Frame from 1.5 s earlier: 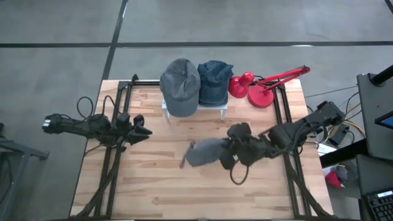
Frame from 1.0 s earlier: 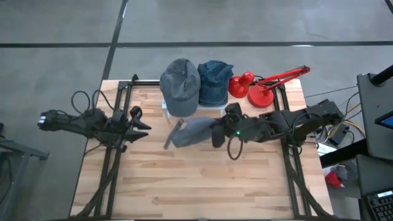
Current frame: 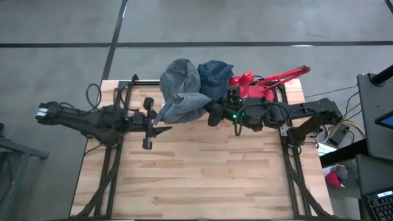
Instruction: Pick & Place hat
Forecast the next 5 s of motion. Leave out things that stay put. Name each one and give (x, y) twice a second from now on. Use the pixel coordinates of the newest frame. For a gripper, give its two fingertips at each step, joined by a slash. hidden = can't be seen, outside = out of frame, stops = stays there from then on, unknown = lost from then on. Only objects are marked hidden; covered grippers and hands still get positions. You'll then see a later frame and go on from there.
gray baseball cap: (184, 109) (182, 106) (180, 103) (181, 101) (182, 101) (181, 101) (177, 104) (174, 106) (171, 107) (163, 108) (158, 107)
robot's left gripper: (172, 120)/(172, 127) (169, 117)/(169, 124) (167, 109)/(169, 115) (162, 104)/(164, 111) (159, 101)/(161, 107) (159, 100)/(164, 111) (162, 100)/(166, 113) (163, 103)/(166, 111) (162, 108)/(162, 108) (152, 110)/(152, 110) (144, 108)/(144, 108)
robot's right gripper: (199, 99)/(199, 99) (199, 96)/(199, 96) (197, 93)/(197, 93) (196, 90)/(196, 90) (196, 90)/(196, 90) (196, 90)/(196, 90) (189, 92)/(189, 92) (183, 96)/(183, 96) (181, 102)/(181, 101) (184, 91)/(186, 89) (187, 91)/(188, 87)

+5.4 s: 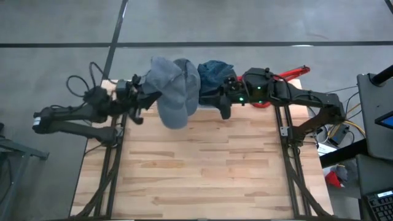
gray baseball cap: (167, 91) (175, 84) (182, 77) (187, 75) (186, 78) (185, 81) (184, 82) (184, 83) stops
robot's left gripper: (161, 92)/(161, 92) (177, 70)/(177, 70) (180, 69)/(180, 69) (182, 68)/(182, 68) (181, 74)/(181, 74) (178, 78)/(178, 78) (176, 78)/(176, 79) (174, 76)/(175, 79) (171, 73)/(172, 76) stops
robot's right gripper: (200, 98)/(201, 95) (217, 97)/(218, 93) (218, 99)/(219, 94) (218, 99)/(218, 94) (218, 97)/(219, 93) stops

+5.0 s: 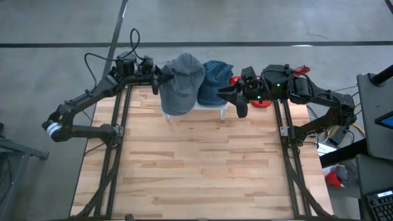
robot's left gripper: (171, 73)/(172, 76) (170, 70)/(172, 75) (168, 64)/(173, 73) (166, 62)/(171, 71) (156, 57)/(164, 66) (160, 49)/(167, 60) (172, 54)/(179, 65) (169, 59)/(176, 70) (160, 52)/(168, 62) (152, 78)/(155, 89) (149, 94)/(149, 106)
robot's right gripper: (217, 95)/(218, 91) (217, 94)/(218, 91) (217, 94)/(218, 91) (217, 95)/(218, 91) (217, 94)/(218, 91) (217, 95)/(218, 91) (217, 94)/(218, 91) (217, 95)/(218, 91) (219, 96)/(220, 93) (231, 94)/(232, 93) (233, 101)/(234, 100)

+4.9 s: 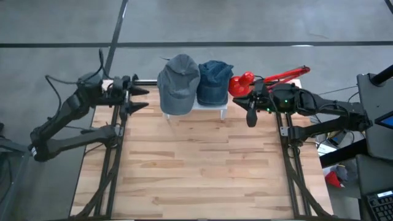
robot's left gripper: (149, 92)/(149, 103) (151, 102)/(150, 113) (155, 109)/(154, 119) (154, 115)/(153, 127) (147, 116)/(147, 128) (150, 119)/(150, 131) stops
robot's right gripper: (232, 101)/(233, 100) (239, 105)/(239, 104) (238, 107)/(238, 106) (237, 106)/(238, 106) (244, 110)/(244, 109) (245, 115)/(245, 114) (251, 114)/(251, 113) (250, 117)/(250, 117) stops

